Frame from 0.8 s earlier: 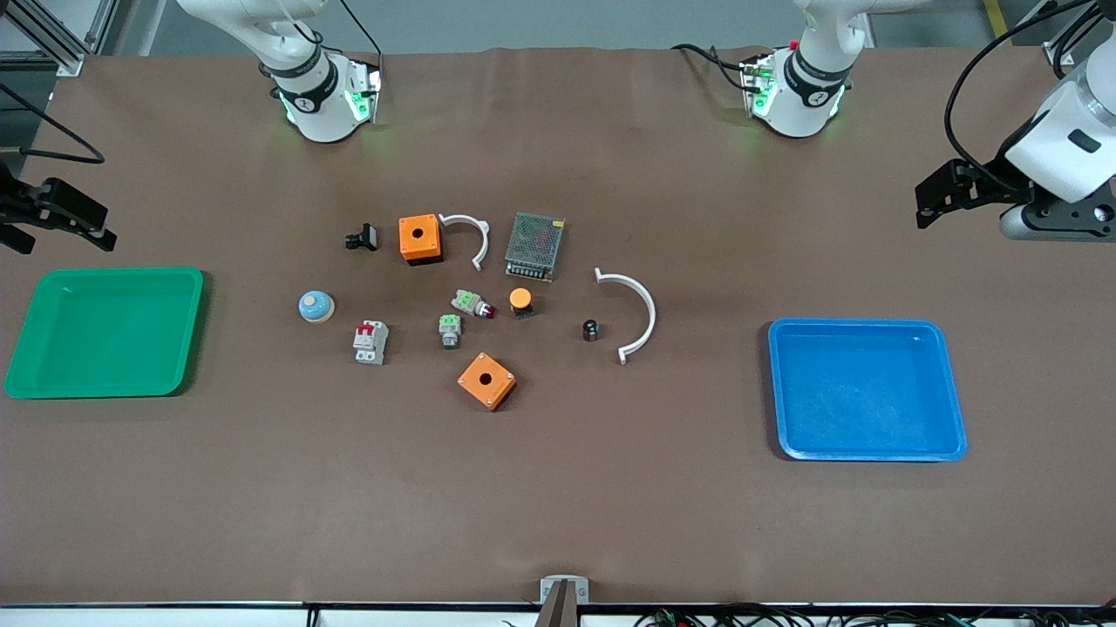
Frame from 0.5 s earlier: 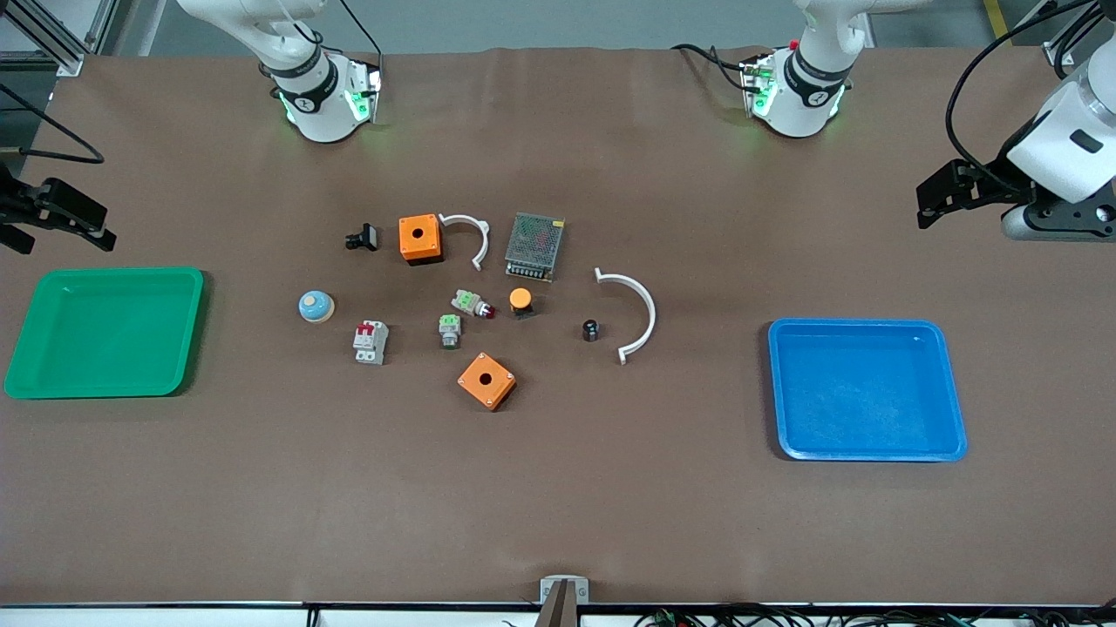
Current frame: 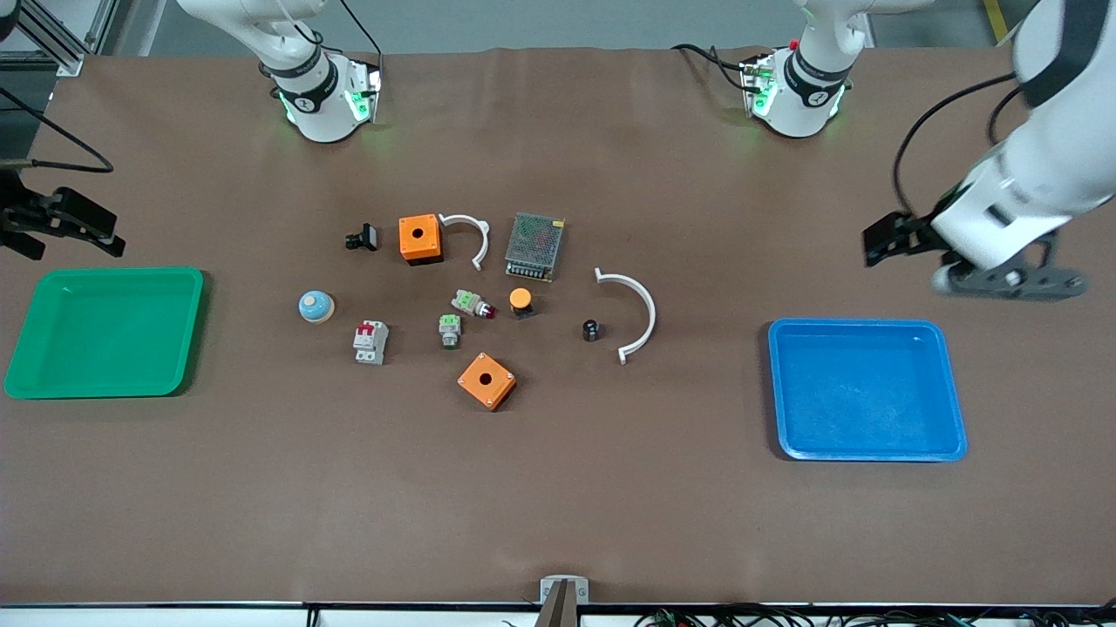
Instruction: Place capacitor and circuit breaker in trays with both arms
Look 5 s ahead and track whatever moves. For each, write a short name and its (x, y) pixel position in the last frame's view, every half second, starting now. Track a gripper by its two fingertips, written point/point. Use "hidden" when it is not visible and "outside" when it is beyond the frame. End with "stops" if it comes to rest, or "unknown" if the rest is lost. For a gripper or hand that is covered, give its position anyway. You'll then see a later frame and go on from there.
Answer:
robot's left gripper: (870, 260)/(941, 264) (746, 298)/(809, 297) (638, 300)/(693, 294) (567, 313)/(609, 300) (575, 324)/(607, 314) (574, 330)/(601, 321) (577, 330)/(599, 323) (578, 331)/(600, 324) (581, 332)/(600, 326) (585, 336)/(600, 332) (609, 342)/(626, 338)
robot's right gripper: (46, 253)/(120, 250) (89, 286)/(158, 281) (228, 297)/(291, 293) (300, 337)/(353, 335) (312, 341)/(362, 342) (325, 343)/(373, 345) (337, 344)/(383, 345) (339, 342)/(384, 346) (340, 342)/(385, 346) (349, 339)/(390, 342) (359, 340)/(385, 341)

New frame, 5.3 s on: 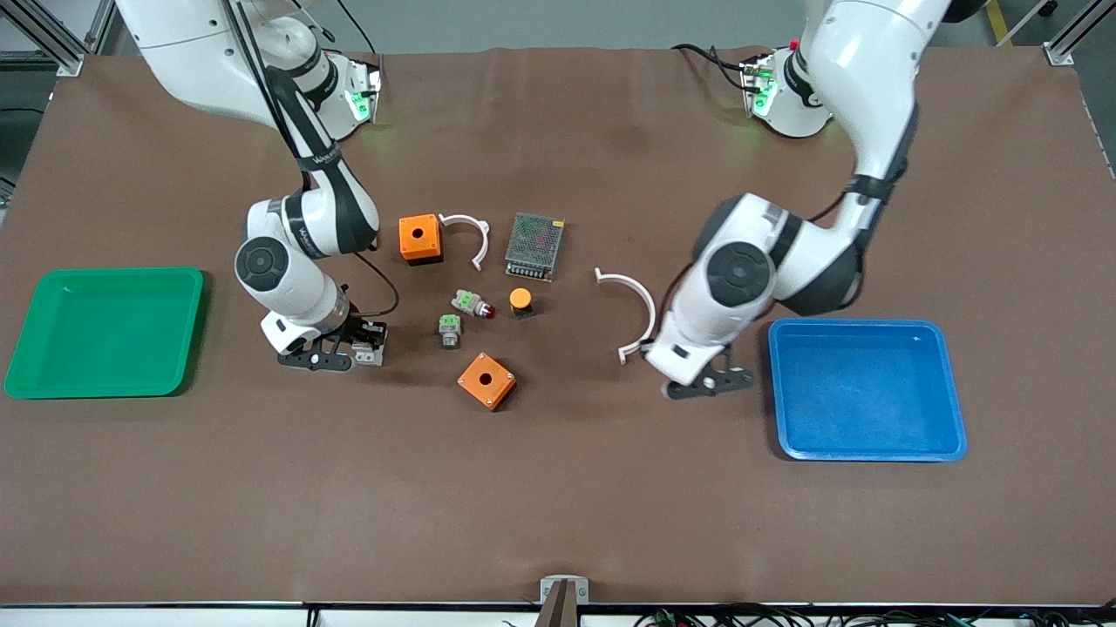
white and red circuit breaker: (370, 343) (317, 334) (167, 327) (78, 325) (94, 336) stops
small black capacitor: hidden (738, 363) (811, 367) (812, 362) (802, 361) (810, 367) stops
robot's left gripper: (659, 360)/(678, 357) (757, 371)/(776, 369) (818, 371)/(837, 370) (815, 369)/(832, 368) (803, 369)/(822, 369) (811, 373)/(862, 373) (893, 303)/(964, 299) (936, 255)/(1014, 248) (952, 195)/(1027, 192) (917, 198)/(991, 198) (937, 194)/(1012, 193)
robot's right gripper: (357, 342)/(376, 344) (308, 332)/(328, 335) (139, 328)/(161, 327) (55, 326)/(77, 324) (76, 338)/(95, 337) (62, 337)/(95, 335) (0, 302)/(53, 298) (53, 277)/(111, 275) (126, 267)/(187, 267) (85, 253)/(152, 254) (43, 248)/(116, 250)

